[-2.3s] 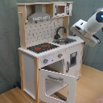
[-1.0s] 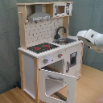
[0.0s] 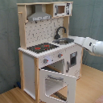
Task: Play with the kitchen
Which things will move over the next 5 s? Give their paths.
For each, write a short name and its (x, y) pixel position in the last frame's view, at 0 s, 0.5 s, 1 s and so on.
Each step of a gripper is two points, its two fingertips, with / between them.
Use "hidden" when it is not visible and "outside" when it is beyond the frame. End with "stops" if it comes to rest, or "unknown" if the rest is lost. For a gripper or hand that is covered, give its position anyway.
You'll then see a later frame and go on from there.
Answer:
gripper: (76, 43)/(84, 48) (75, 44)/(83, 48) (74, 45)/(81, 48) (71, 48)/(78, 49) (67, 51)/(74, 51) (64, 54)/(71, 54) (61, 58)/(68, 57) (60, 60)/(65, 59) (60, 61)/(65, 61) (60, 63)/(65, 64) (61, 66)/(64, 69)

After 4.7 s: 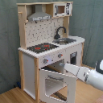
gripper: (61, 64)/(65, 66) (61, 67)/(64, 70) (62, 71)/(64, 75) (62, 74)/(63, 79) (62, 76)/(63, 83) (62, 78)/(63, 86) (63, 80)/(63, 89) (64, 82)/(64, 92) (66, 85)/(66, 95) (68, 87)/(67, 98) (65, 87)/(65, 98)

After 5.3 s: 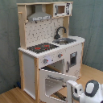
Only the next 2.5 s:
white toy oven door with window: (57, 89) (58, 89) (59, 86) (56, 83) (53, 80) (52, 79)
gripper: (63, 87)/(64, 97) (63, 84)/(64, 94) (64, 79)/(65, 87) (64, 72)/(65, 80) (62, 65)/(64, 73) (62, 63)/(63, 70)

